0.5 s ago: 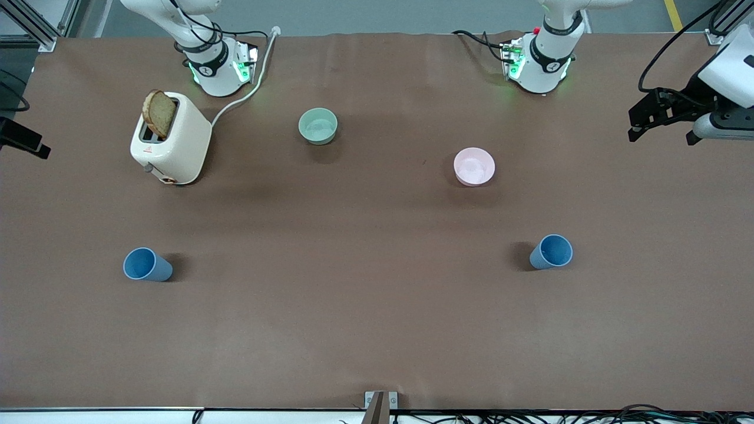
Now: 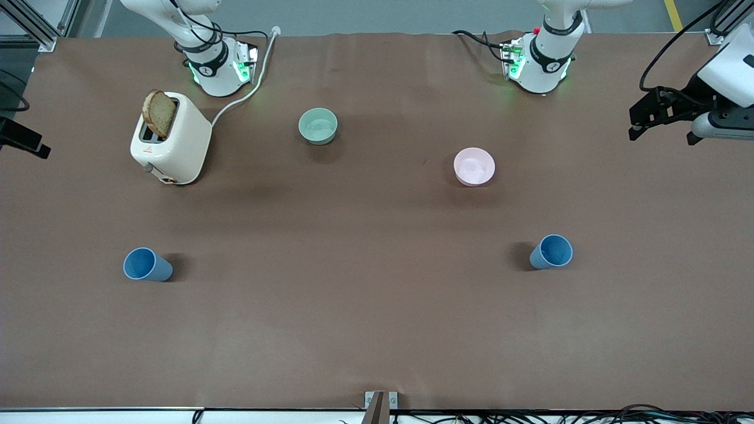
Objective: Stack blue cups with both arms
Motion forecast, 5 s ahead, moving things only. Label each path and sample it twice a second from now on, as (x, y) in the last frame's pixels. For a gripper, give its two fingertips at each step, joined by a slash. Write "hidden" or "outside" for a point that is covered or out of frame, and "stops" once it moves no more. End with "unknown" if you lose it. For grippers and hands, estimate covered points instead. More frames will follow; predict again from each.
blue cup: (147, 265) (147, 265) (147, 265) (147, 265) (147, 265) (135, 268) (155, 266) (208, 245) (299, 196) (360, 176) (377, 188)
blue cup: (551, 252) (551, 252) (551, 252) (551, 252) (545, 252) (467, 236) (409, 217) (380, 205) stops
robot's left gripper: (633, 137)/(686, 141) (619, 198)/(664, 200) (581, 248)/(617, 249) (556, 250)/(578, 251) (560, 251)/(562, 251) (483, 241)/(484, 241) (398, 200)/(399, 199) (389, 199)/(391, 199) (390, 217)/(410, 211) (511, 223)/(554, 213) (612, 192)/(665, 185)
robot's right gripper: outside/(47, 154) (5, 166)/(53, 173) (66, 253)/(105, 255) (109, 264)/(143, 264) (125, 267)/(146, 267) (125, 270)/(127, 270) (125, 270)/(126, 270) (187, 247)/(188, 248) (294, 188)/(296, 188) (355, 178)/(357, 178) (363, 187)/(365, 187)

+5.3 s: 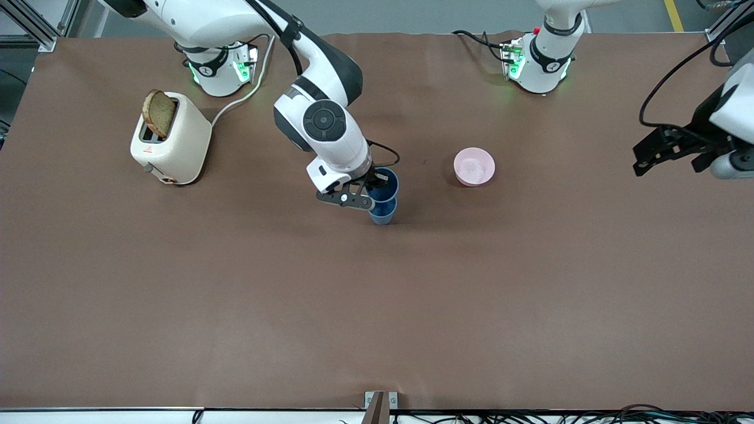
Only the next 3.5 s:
robot's left gripper: (639, 171)/(692, 168) (665, 137)/(720, 135) (649, 137)/(703, 137) stops
robot's right gripper: (369, 186)/(371, 187) (370, 187)/(372, 188) (365, 188)/(375, 190) (315, 186)/(351, 195) (134, 184)/(177, 201) (12, 177)/(60, 185) (17, 166)/(67, 172) (15, 163)/(65, 169)

